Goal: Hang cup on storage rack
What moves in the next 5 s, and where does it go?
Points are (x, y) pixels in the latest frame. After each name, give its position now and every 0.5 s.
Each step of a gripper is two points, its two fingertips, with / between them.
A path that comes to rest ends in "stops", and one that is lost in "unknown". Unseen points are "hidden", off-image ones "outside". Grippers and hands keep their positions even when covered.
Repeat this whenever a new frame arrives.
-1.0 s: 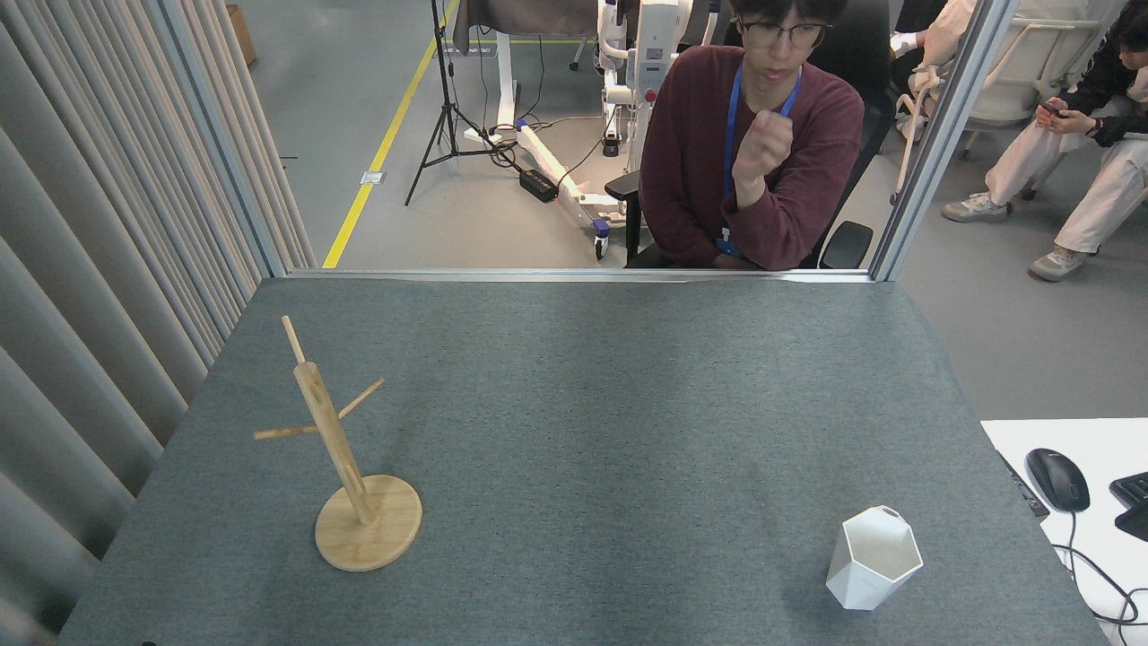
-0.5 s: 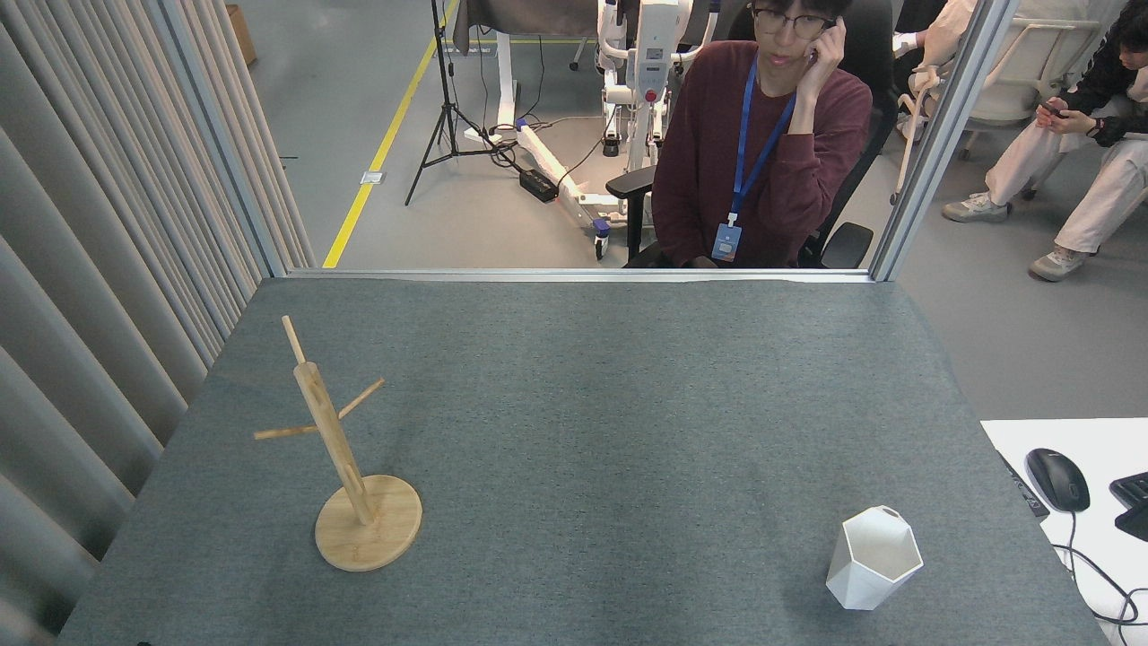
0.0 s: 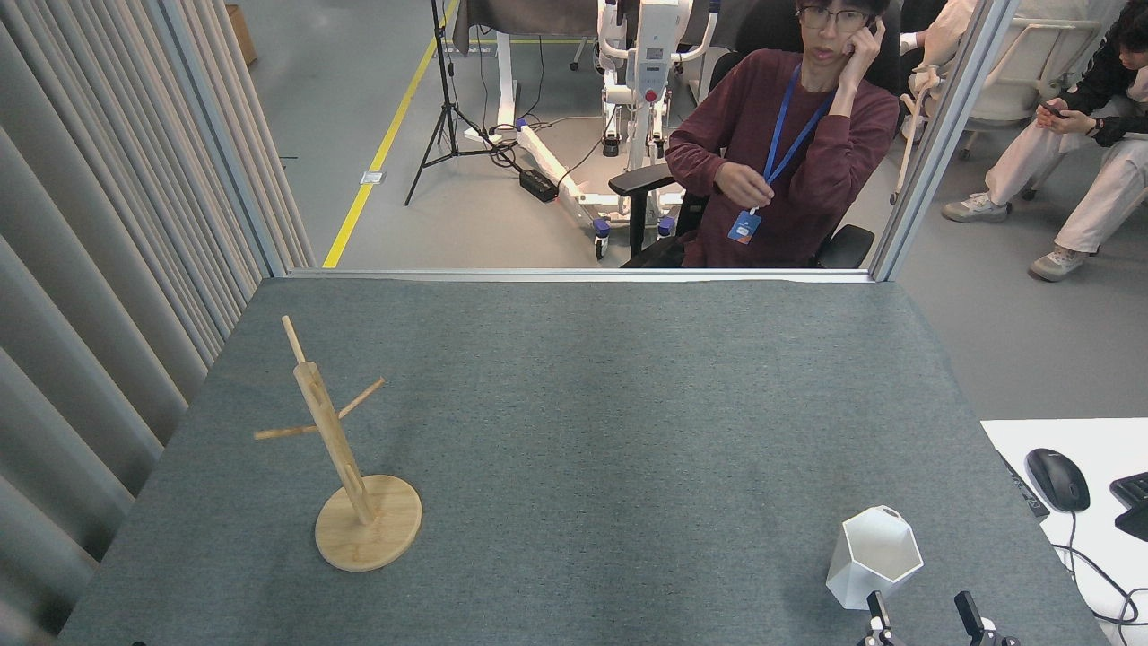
white hexagonal cup: (874, 560) (874, 560) (872, 555) (845, 524) (730, 488) (583, 554) (524, 605) (509, 615) (508, 601) (493, 599) (252, 589)
robot's left gripper: (147, 640)/(246, 643) (123, 641)/(225, 641) (121, 640)/(224, 640) (141, 622)/(241, 624) (338, 599)/(416, 638) (487, 594)/outside (500, 592)/outside (537, 599)/(545, 606) (536, 587)/(544, 594) (523, 582)/(531, 588) (285, 561)/(294, 564)
robot's right gripper: (956, 592)/(875, 594) (927, 565)/(850, 569) (909, 543)/(840, 547) (878, 492)/(841, 498) (707, 472)/(668, 490) (572, 537)/(533, 565) (536, 591)/(496, 624) (540, 605)/outside (545, 571)/(459, 637) (797, 471)/(719, 459) (841, 581)/(757, 585)

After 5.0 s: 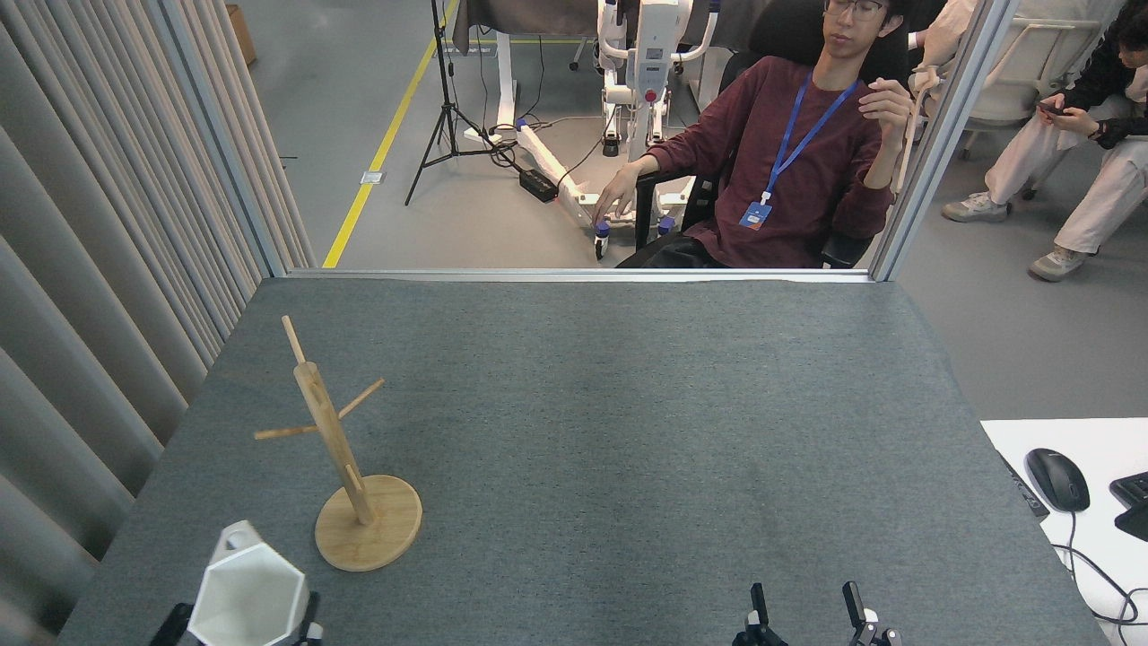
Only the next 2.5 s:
white hexagonal cup: (248, 589) (195, 547) (227, 507) (262, 482) (292, 473) (301, 478)
robot's left gripper: (280, 561)/(289, 564) (199, 521)/(210, 523) (240, 484)/(251, 487) (268, 458)/(278, 461) (263, 446)/(342, 475) (266, 458)/(344, 487)

